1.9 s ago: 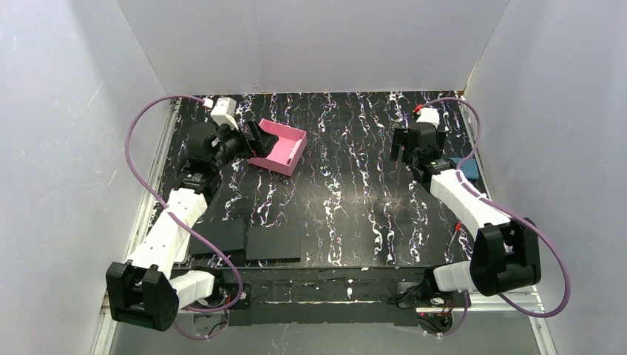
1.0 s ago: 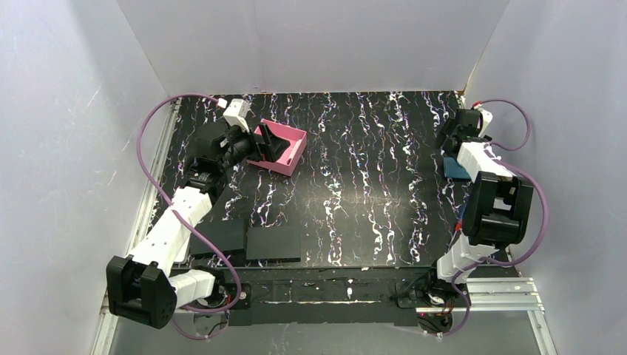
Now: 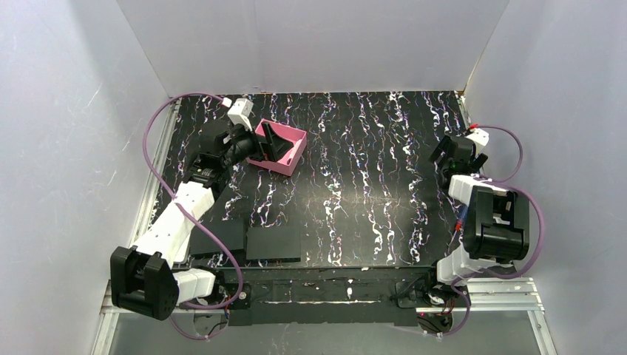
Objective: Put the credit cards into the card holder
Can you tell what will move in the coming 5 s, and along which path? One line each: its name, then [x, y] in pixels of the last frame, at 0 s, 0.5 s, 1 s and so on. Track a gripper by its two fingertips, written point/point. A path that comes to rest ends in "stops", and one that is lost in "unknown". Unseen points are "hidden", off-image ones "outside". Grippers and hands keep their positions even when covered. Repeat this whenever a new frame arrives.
robot's left gripper: [271, 140]/[293, 143] [273, 141]/[295, 144] [276, 142]/[297, 144] [312, 164]/[326, 164] [347, 193]/[350, 193] [343, 204]/[344, 204] [341, 199]/[349, 198] [345, 177]/[359, 178] [345, 182]/[353, 183] [325, 184]/[327, 184] [323, 194]/[336, 195]
robot's right gripper: [442, 155]/[464, 168] [428, 146]/[448, 158] [337, 178]/[358, 174] [357, 186]/[374, 188] [365, 188]/[372, 192] [361, 188]/[367, 192] [362, 185]/[362, 185] [363, 185]/[363, 185] [364, 186]/[364, 186] [367, 189]/[367, 189] [368, 190]/[375, 191]

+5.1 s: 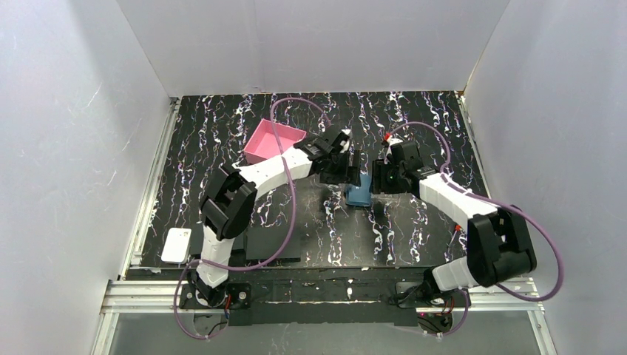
robot's left gripper: [339, 184]/[359, 184] [338, 185]/[348, 186] [335, 190]/[338, 190] [337, 190]/[339, 190] [337, 192]/[338, 191] [330, 201]/[331, 201] stops
robot's right gripper: [371, 189]/[385, 189] [356, 203]/[374, 196] [347, 198]/[365, 189] [349, 199]/[367, 191] [362, 185]/[371, 184] [348, 197]/[369, 192] [347, 196]/[361, 192] [368, 182]/[377, 182] [370, 190]/[385, 188] [346, 191]/[368, 181] [341, 192]/[346, 189]

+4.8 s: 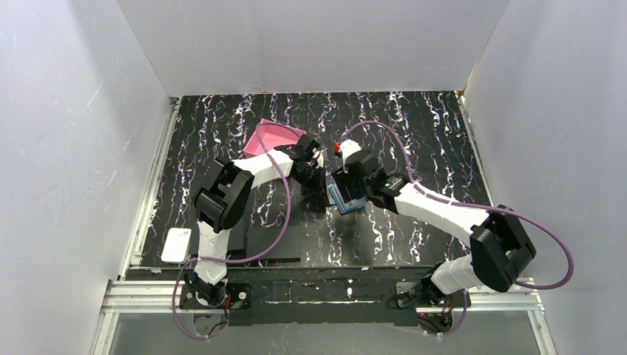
blue card holder: [350, 194] [350, 194] [350, 194] [348, 194] [347, 193] [347, 187] [347, 181] [349, 180] [348, 181] [346, 182] [343, 183]
robot's right gripper: [343, 190]/[358, 181] [338, 194]/[340, 192] [340, 198]/[349, 191] [342, 204]/[354, 194] [344, 201]/[354, 195] [351, 192]/[363, 185] [358, 183]/[371, 178] [365, 168]/[380, 165] [363, 162]/[382, 158] [351, 181]/[352, 181] [350, 185]/[350, 185]

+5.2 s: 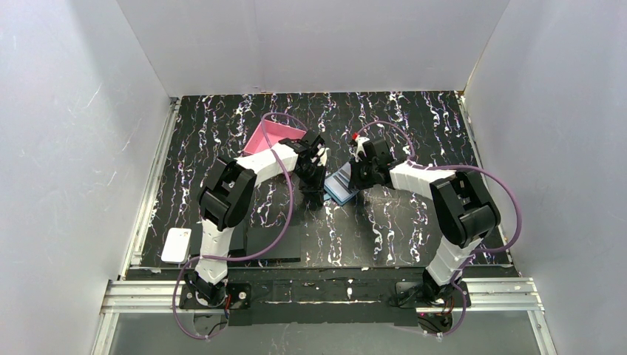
robot's left gripper: [321, 202]/[323, 202] [320, 190]/[335, 188] [329, 195]/[341, 188] [325, 201]/[339, 193] [334, 208]/[349, 200] [335, 206]/[349, 199] [336, 204]/[351, 197] [335, 204]/[350, 197] [333, 205]/[348, 197] [334, 204]/[348, 198] [338, 200]/[349, 195]

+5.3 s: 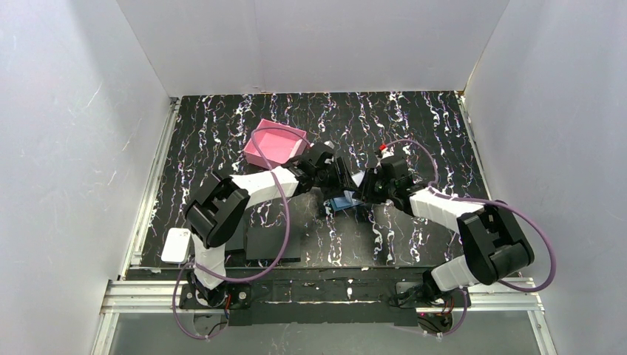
robot's left gripper: [346, 194]/[358, 189] [361, 190]/[375, 183] [356, 187]/[373, 178] [292, 159]/[314, 153] [259, 147]/[282, 136] [281, 138]/[299, 128] [291, 147]/[309, 137] [297, 149]/[313, 138] stops
robot's right gripper: [353, 195]/[357, 196] [380, 182]/[387, 183] [372, 185]/[387, 187] [354, 179]/[371, 178] [343, 171]/[361, 169] [333, 175]/[349, 174] [331, 172]/[347, 171] stops

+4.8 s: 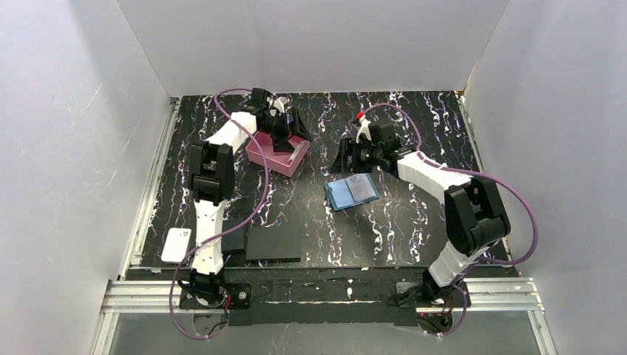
robot's left gripper: [296, 151]/[313, 140] [298, 152]/[310, 143] [300, 149]/[308, 144] [296, 151]/[307, 144] [288, 143]/[298, 137] [289, 143]/[298, 137] [290, 147]/[299, 141] [289, 149]/[300, 142] [298, 151]/[308, 145] [301, 148]/[305, 145] [300, 149]/[301, 148]
robot's right gripper: [331, 170]/[346, 170] [331, 170]/[346, 170] [326, 166]/[340, 168] [313, 156]/[323, 166] [310, 141]/[315, 148] [308, 139]/[314, 147] [307, 139]/[310, 141] stops

